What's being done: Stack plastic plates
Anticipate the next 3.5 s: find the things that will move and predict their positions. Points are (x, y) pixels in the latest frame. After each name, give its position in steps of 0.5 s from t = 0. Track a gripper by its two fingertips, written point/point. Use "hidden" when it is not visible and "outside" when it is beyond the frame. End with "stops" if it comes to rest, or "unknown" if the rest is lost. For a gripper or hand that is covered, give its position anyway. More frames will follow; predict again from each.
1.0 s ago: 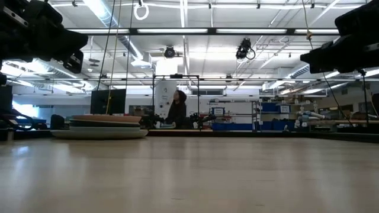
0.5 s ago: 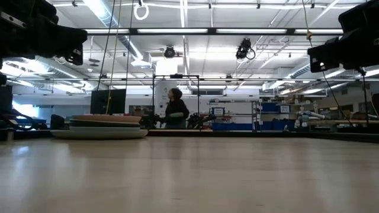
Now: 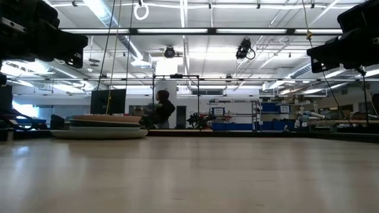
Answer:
robot's left gripper: (87, 42)/(86, 41) (88, 43)/(86, 41) (93, 49)/(91, 48) (93, 38)/(92, 37) stops

